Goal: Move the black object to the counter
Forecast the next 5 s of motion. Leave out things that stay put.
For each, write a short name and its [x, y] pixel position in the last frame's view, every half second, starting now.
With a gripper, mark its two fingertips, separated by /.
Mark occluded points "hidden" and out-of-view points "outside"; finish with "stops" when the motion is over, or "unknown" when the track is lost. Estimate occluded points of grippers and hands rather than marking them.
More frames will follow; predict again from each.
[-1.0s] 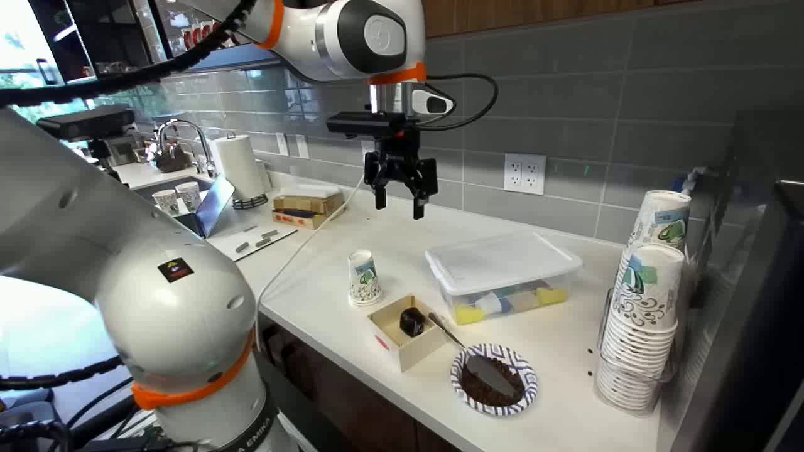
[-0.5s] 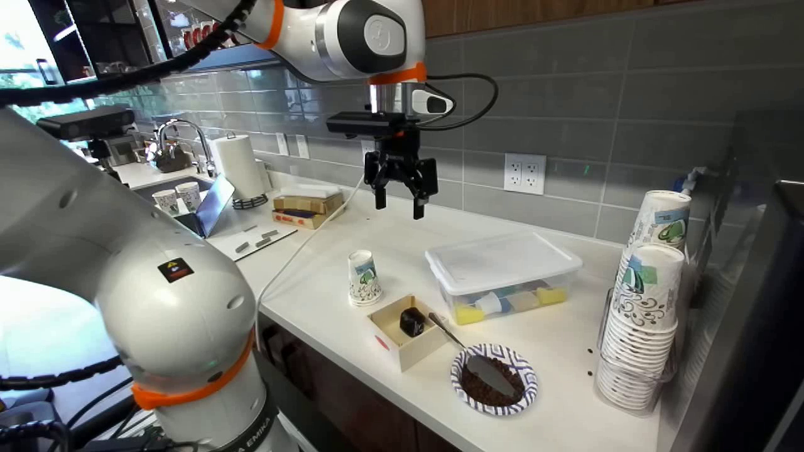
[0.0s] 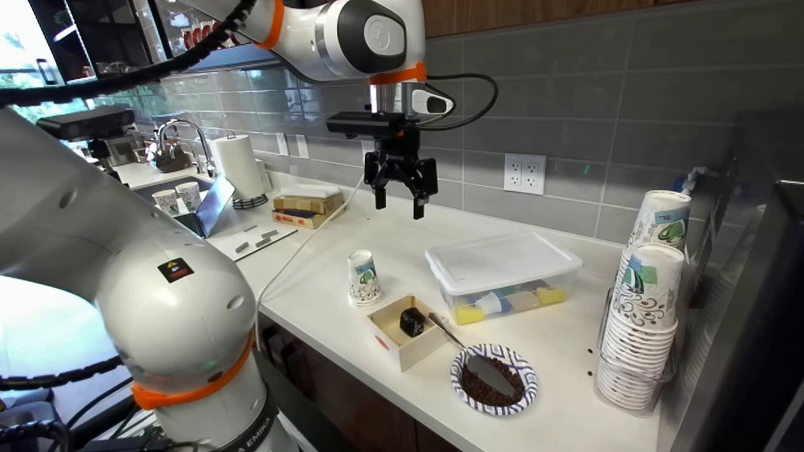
gripper: [419, 218]/[383, 210] [419, 221]/[383, 213] [412, 253]/[378, 241] [410, 266]/[379, 252] [408, 294]/[378, 280] [410, 314]/[382, 298] [420, 321]/[394, 302] [420, 324]/[395, 304] [417, 331]/[398, 314] [420, 325]/[411, 318] [422, 323]/[414, 317]

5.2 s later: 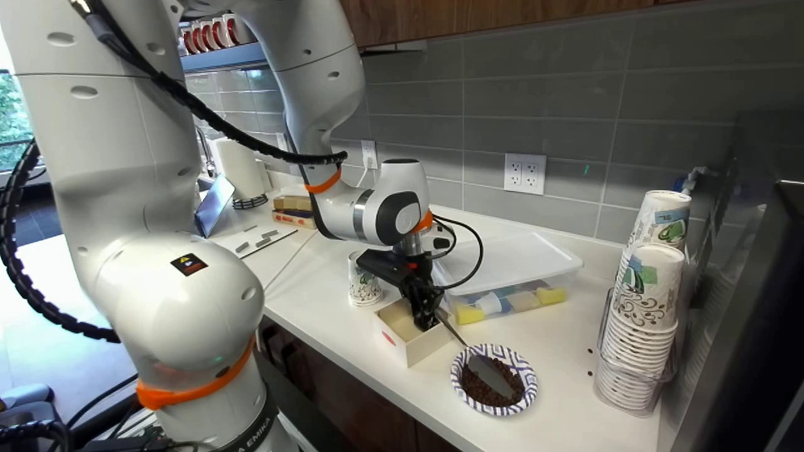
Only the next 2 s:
small black block: [425, 318] [418, 286] [396, 269] [387, 279] [388, 301]
gripper: [425, 320]/[417, 315] [421, 288]/[412, 285] [397, 270]/[388, 267] [383, 269]/[374, 266] [387, 279]/[370, 273]

